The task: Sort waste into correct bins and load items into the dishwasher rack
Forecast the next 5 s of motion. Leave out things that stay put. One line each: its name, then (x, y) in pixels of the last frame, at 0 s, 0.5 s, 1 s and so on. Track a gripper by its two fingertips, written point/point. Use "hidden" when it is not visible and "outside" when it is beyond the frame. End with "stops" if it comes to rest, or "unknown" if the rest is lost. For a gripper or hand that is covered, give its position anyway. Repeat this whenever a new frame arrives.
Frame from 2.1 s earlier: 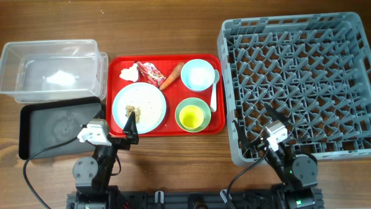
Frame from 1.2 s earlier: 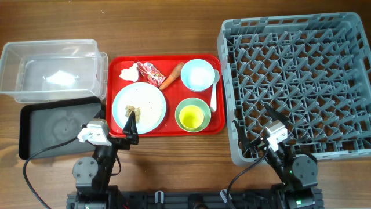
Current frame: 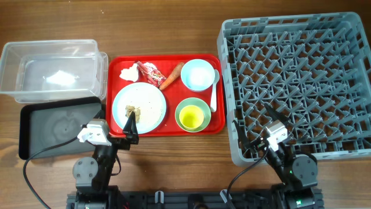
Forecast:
yellow cup: (191, 117) (191, 117) (191, 117) (191, 117) (191, 117) (180, 85) (179, 68) (187, 72) (190, 66) (196, 70) (176, 91)
carrot: (172, 76) (172, 76) (172, 76) (172, 76) (172, 76) (172, 76) (172, 76) (172, 76) (172, 76) (171, 75) (163, 72)
robot's left gripper: (103, 111)/(132, 113) (104, 111)/(133, 113) (106, 105)/(134, 108) (130, 73)/(155, 67) (175, 117)/(187, 118) (169, 86)/(170, 86) (174, 72)/(174, 72) (183, 75)/(183, 75) (183, 74)/(185, 69) (173, 69)/(175, 58) (166, 72)/(176, 64)
robot's right gripper: (236, 121)/(264, 105) (236, 121)/(265, 104) (237, 121)/(266, 102) (224, 90)/(247, 74) (242, 78)/(271, 83) (237, 78)/(261, 81) (192, 79)/(200, 65) (191, 82)/(194, 66) (192, 82)/(194, 72) (213, 81)/(223, 73) (216, 88)/(228, 81)

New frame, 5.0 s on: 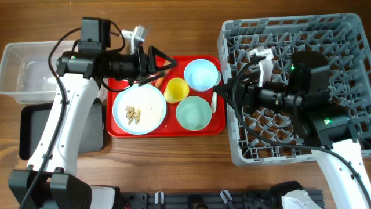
yellow cup: (176, 91) (171, 91) (170, 83) (186, 57) (191, 58) (196, 59) (203, 69) (201, 73) (206, 66) (246, 81) (257, 100)
robot's left gripper: (166, 72)/(176, 64) (149, 82)/(164, 79) (150, 78)/(150, 77) (180, 64)/(180, 64) (187, 68)/(188, 66) (187, 66)/(187, 66) (194, 73)/(194, 73) (194, 69)/(194, 69) (193, 65)/(199, 60) (170, 56)/(179, 45) (169, 57)/(178, 45)
robot's right gripper: (216, 88)/(228, 81) (218, 91)/(231, 84) (217, 92)/(232, 85) (197, 69)/(204, 55) (193, 73)/(196, 63) (206, 78)/(211, 61) (212, 75)/(210, 59) (208, 81)/(205, 63) (205, 81)/(202, 65) (250, 62)/(261, 61) (258, 113)/(276, 120)

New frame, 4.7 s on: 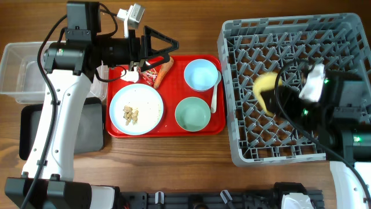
yellow cup: (269, 93) (249, 105) (249, 107) (250, 110) stops
green bowl: (192, 114) (192, 114) (212, 95) (232, 76) (252, 56) (289, 52) (292, 53) (293, 56) hidden (267, 73) (267, 73)
robot's left gripper: (170, 57)/(179, 46) (169, 59)/(178, 47) (110, 70)/(131, 50) (78, 81)/(104, 60) stops
robot's right gripper: (263, 90)/(280, 97) (240, 100)/(264, 107) (205, 108)/(222, 105) (207, 115)/(207, 115) (277, 61)/(278, 61) (298, 56)/(298, 56) (320, 57)/(320, 57) (295, 65)/(302, 64) (223, 56)/(237, 53) (204, 78)/(214, 77) (208, 75)/(217, 75)

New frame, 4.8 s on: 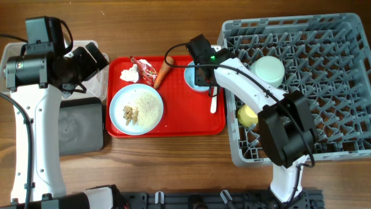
light blue bowl: (201, 76) hidden hidden hidden (346, 60) hidden hidden (348, 77) (347, 54) hidden (357, 59)
robot's right gripper: (207, 77)/(216, 77) (212, 77)/(222, 77) (212, 82)/(213, 82) (313, 43)/(313, 43) (354, 51)/(354, 51) (358, 62)/(359, 62) (333, 42)/(347, 49) (356, 93)/(360, 99) outside outside (370, 63)/(370, 63)

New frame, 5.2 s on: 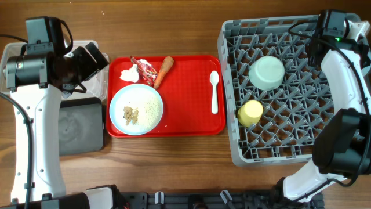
light blue bowl: (357, 59) (351, 64) (327, 68) (320, 70) (319, 71) (319, 71) (319, 71) (319, 71) hidden hidden hidden
white plastic spoon: (214, 91) (214, 91) (214, 91) (214, 91) (214, 91) (214, 91) (224, 81) (238, 68) (238, 65) (232, 68) (232, 68)
robot's right gripper: outside (364, 63)/(364, 63) (324, 53)/(335, 49) (232, 44)/(250, 36) (205, 87)/(220, 84) (206, 91)/(217, 90) (209, 94)/(210, 94) (242, 48)/(244, 48) (228, 60)/(245, 59) (233, 53)/(267, 46) (263, 66)/(301, 66)

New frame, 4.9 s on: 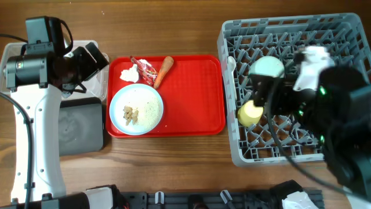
carrot: (163, 72) (163, 72) (163, 72) (163, 72) (163, 72) (163, 72) (163, 72) (165, 74) (143, 94) (114, 118) (86, 143)
robot's left gripper: (77, 81)/(104, 60) (77, 81)/(104, 60) (77, 81)/(104, 60) (77, 81)/(104, 60) (82, 73)/(106, 51) (136, 56)/(162, 47) (162, 67)/(176, 68) (164, 70)/(173, 71) (159, 68)/(162, 68) (93, 111)/(96, 109) (69, 150)/(79, 123)
robot's right gripper: (252, 76)/(288, 75) (271, 91)/(307, 91) (276, 102)/(305, 106) (274, 102)/(298, 108) stops

